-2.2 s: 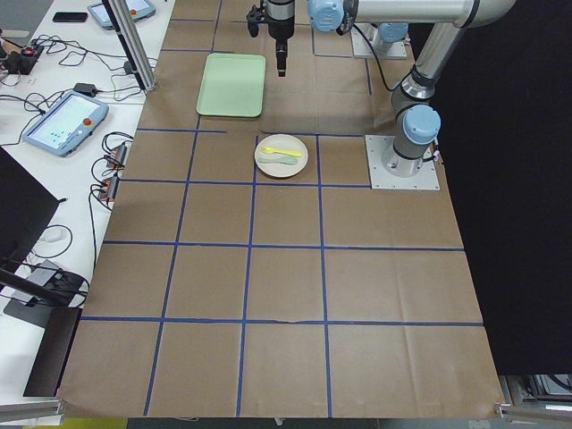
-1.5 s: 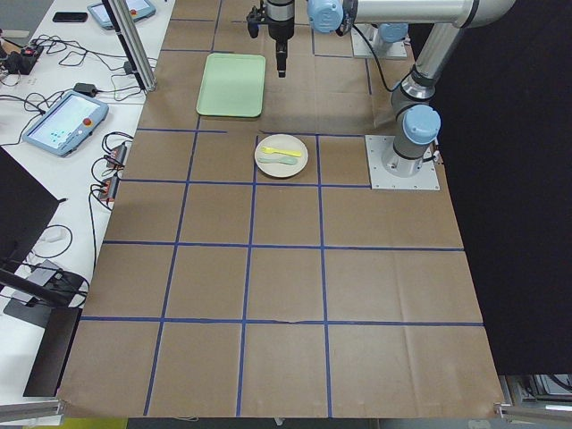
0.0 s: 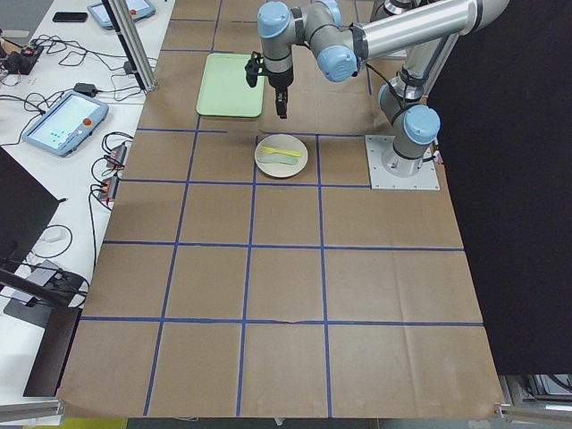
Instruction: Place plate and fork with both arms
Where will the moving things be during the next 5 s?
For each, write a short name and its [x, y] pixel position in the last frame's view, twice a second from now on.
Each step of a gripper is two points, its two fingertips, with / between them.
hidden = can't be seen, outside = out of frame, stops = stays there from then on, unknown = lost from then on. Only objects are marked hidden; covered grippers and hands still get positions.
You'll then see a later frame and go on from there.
white round plate: [282, 156] [282, 156] [282, 156] [282, 156] [282, 156] [282, 156] [282, 156] [273, 143] [260, 126] [247, 108] [237, 93]
yellow plastic fork: [281, 152] [281, 152] [281, 152] [281, 152] [281, 152] [281, 152] [281, 153] [273, 140] [260, 122] [248, 105] hidden
robot's left gripper: [284, 118]/[285, 98] [283, 156]/[283, 134] [281, 178]/[280, 155] [283, 185]/[282, 163] [286, 187]/[285, 167] [286, 183]/[285, 173] [285, 177]/[285, 176] [282, 169]/[282, 168] [272, 146]/[272, 146] [252, 124]/[252, 124] [235, 109]/[235, 108]

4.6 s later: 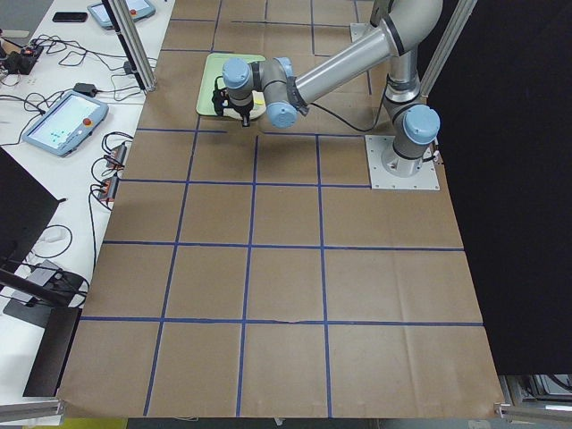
white round plate: [243, 103] [235, 89] [231, 84] stops
yellow plastic fork: [245, 100] hidden hidden hidden hidden hidden hidden hidden [232, 80] stops
robot's left gripper: [247, 121]/[247, 120] [232, 105]/[232, 105] [227, 101]/[227, 100] [228, 102]/[228, 102] [228, 102]/[228, 101] [230, 101]/[230, 100] [231, 102]/[231, 95] [230, 99]/[231, 81] [252, 83]/[255, 66] [282, 80]/[285, 62] [291, 83]/[294, 64]

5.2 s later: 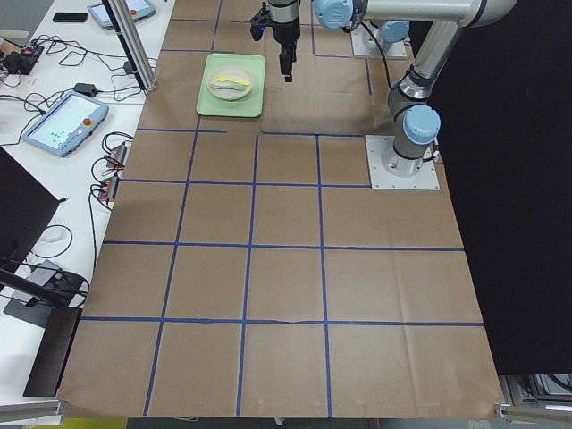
robot's right gripper: outside [256, 16]/[258, 3] [240, 41]/[243, 27] [233, 62]/[237, 51] [231, 77]/[234, 67] [233, 81]/[235, 74] [233, 83]/[235, 77] stops

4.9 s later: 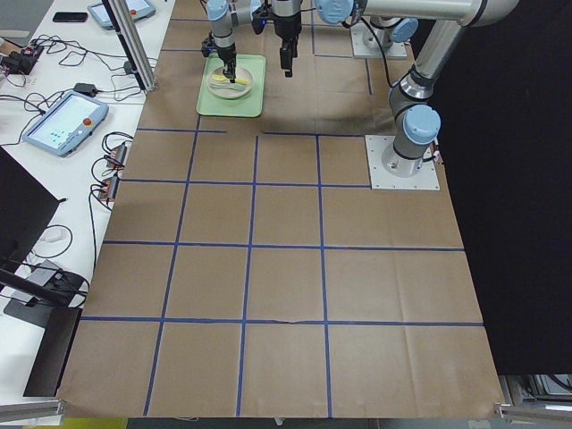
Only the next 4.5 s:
yellow plastic fork: [231, 80] [231, 68] [232, 63] [235, 61] stops
robot's right gripper: [232, 82]/[233, 80] [232, 74]/[233, 71] [236, 57]/[236, 55] [242, 49]/[242, 47] [240, 61]/[241, 59] [240, 64]/[240, 61] [236, 60]/[238, 52] [246, 29]/[247, 16] outside outside

